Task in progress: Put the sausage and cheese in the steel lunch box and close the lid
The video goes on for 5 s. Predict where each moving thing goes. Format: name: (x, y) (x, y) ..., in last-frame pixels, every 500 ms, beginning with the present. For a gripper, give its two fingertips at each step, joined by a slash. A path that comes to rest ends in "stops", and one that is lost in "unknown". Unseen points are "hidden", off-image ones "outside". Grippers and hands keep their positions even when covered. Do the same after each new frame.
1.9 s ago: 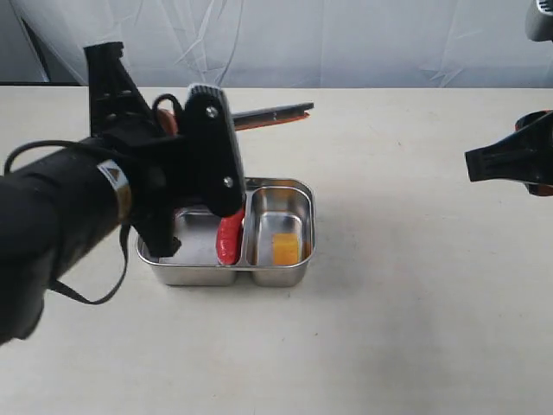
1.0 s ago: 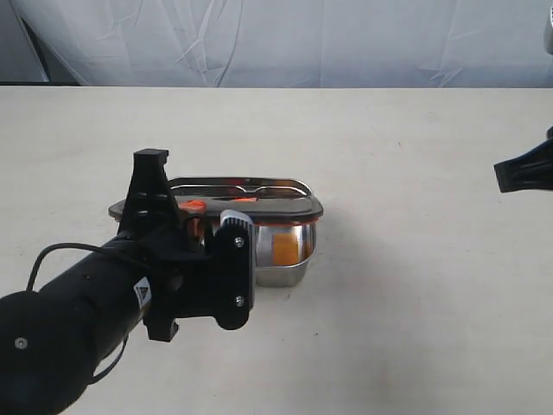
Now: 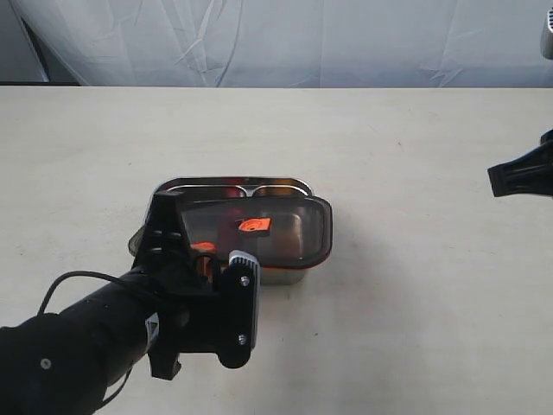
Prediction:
robot's left gripper: (209, 253)/(209, 270) (206, 264)/(206, 281) (199, 261)/(201, 298) (199, 251)/(203, 288) (204, 248)/(208, 284) (203, 242)/(210, 278) (198, 242)/(208, 278) (175, 238)/(186, 273) (94, 184)/(95, 185) (81, 210)/(82, 211) (67, 197)/(67, 198)
robot's right gripper: (532, 177)/outside (530, 179)/outside (529, 180)/outside (526, 178)/outside (519, 182)/outside (516, 186)/outside (516, 185)/outside (485, 194)/(527, 189) (401, 226)/(401, 226) (363, 264)/(363, 264) (360, 276)/(361, 276)

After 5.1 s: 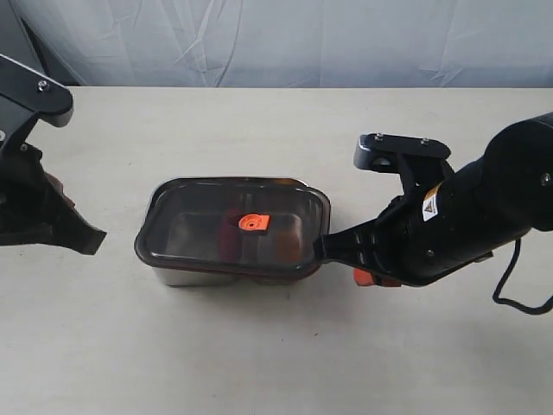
dark translucent lid with orange valve: (233, 228) (233, 228) (229, 226) (225, 223) (225, 223) (224, 222) (223, 221) stops
robot's left gripper: (68, 210)/(69, 210) (53, 219)/(54, 219) (55, 217)/(55, 218) (56, 217)/(57, 217) (57, 216)/(57, 217) (57, 217)/(58, 217) (58, 216)/(58, 216) (75, 234)/(75, 234) (107, 242)/(107, 242) (125, 247)/(125, 248) (131, 251)/(132, 251)
robot's right gripper: (360, 276)/(360, 276) (340, 275)/(340, 275) (325, 270)/(325, 270) (327, 263)/(327, 263) (342, 269)/(343, 269) (320, 295)/(320, 295) (310, 280)/(311, 280) (337, 275)/(337, 275) (350, 270)/(351, 270) (351, 270)/(352, 270) (347, 267)/(348, 267)

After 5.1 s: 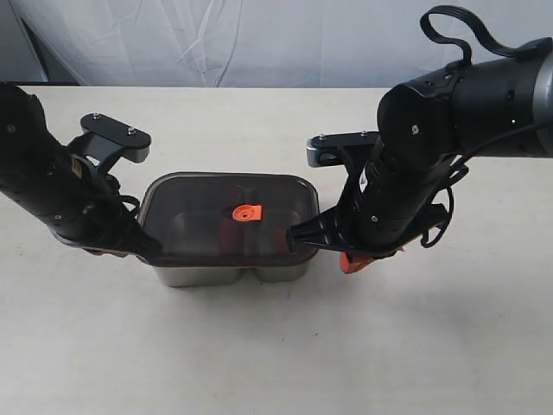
robot's left gripper: (132, 250)/(132, 250) (129, 242)/(130, 242) (129, 242)/(129, 242) (129, 243)/(129, 243) (128, 243)/(128, 244) (128, 243)/(129, 243) (143, 216)/(143, 217) (160, 220)/(161, 220) (168, 238)/(168, 238) (170, 237)/(170, 237) (172, 244)/(172, 245)
robot's right gripper: (346, 267)/(347, 267) (314, 269)/(314, 269) (309, 268)/(309, 268) (297, 282)/(297, 282) (301, 275)/(301, 275) (317, 280)/(317, 280) (323, 220)/(323, 220) (312, 224)/(313, 224) (295, 201)/(296, 201) (291, 219)/(292, 219) (292, 222)/(292, 222)

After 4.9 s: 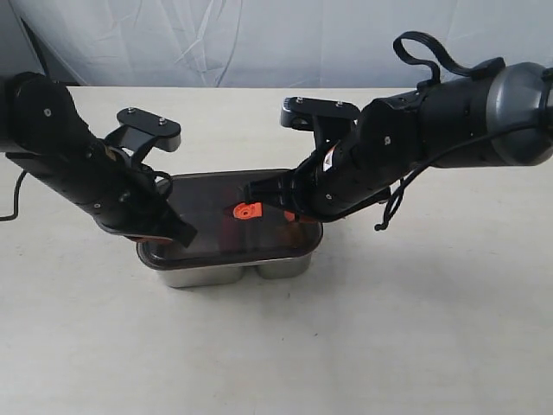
robot's left gripper: (172, 242)/(172, 242) (173, 245)/(173, 245) (151, 106)/(152, 106) (24, 159)/(24, 160) (14, 181)/(14, 181) stops
robot's right gripper: (291, 221)/(292, 221) (292, 230)/(292, 230) (326, 193)/(326, 193) (332, 208)/(333, 208) (344, 190)/(344, 190) outside outside outside outside outside outside

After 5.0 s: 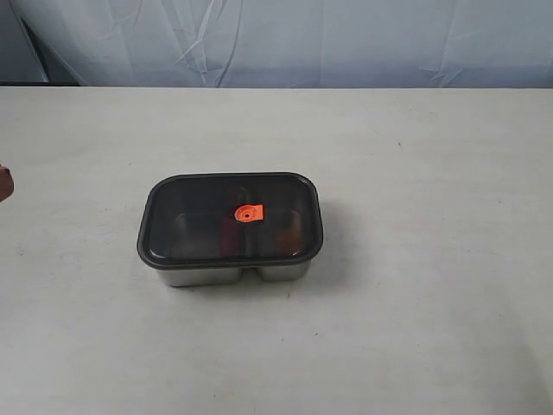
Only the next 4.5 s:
robot's left gripper: (14, 183)/(14, 183) (15, 261)/(16, 262) outside outside outside outside stops

